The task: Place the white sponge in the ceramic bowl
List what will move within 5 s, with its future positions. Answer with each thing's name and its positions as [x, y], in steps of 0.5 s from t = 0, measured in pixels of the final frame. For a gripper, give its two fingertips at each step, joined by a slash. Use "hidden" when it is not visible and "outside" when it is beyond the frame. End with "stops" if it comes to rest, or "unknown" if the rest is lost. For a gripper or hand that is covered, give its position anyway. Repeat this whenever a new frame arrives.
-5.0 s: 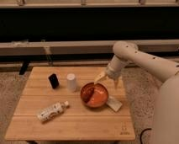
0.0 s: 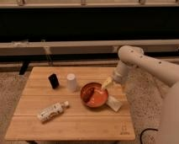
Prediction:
robot's right gripper: [101, 91]/[119, 92] [101, 91]/[119, 92] [102, 91]/[119, 93] [102, 91]/[120, 93] [102, 92]/[120, 93] [103, 92]/[120, 93] [103, 93]/[121, 93] [104, 93]/[121, 94] [104, 94]/[121, 94] stops

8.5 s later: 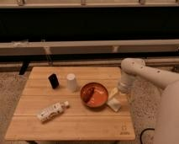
white sponge: [114, 104] [114, 104] [114, 104] [114, 104] [114, 104] [114, 104] [114, 104] [114, 103] [112, 100] [109, 97] [103, 92]
red-brown ceramic bowl: [94, 95] [94, 95] [94, 95] [94, 95] [94, 95] [94, 95] [94, 95] [94, 95] [92, 94] [90, 93] [89, 93]
robot's right gripper: [108, 100]/[125, 101] [108, 101]/[125, 102] [108, 102]/[126, 102] [108, 103]/[125, 102] [108, 107]/[121, 99] [107, 108]/[119, 99] [106, 109]/[118, 98] [108, 107]/[115, 101] [110, 105]/[113, 102] [109, 101]/[113, 97] [102, 93]/[105, 89]

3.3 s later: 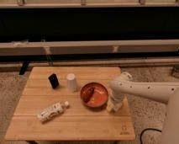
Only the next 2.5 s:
white sponge: [115, 104] [112, 101] [110, 98] [108, 95] [100, 90] [95, 88]
red-brown ceramic bowl: [94, 95] [92, 94] [91, 94] [89, 93] stops
robot's right gripper: [107, 108]/[116, 100] [110, 106]/[113, 103] [110, 102]/[113, 98] [106, 96]/[109, 92] [100, 91]/[102, 87] [95, 90]/[98, 86]

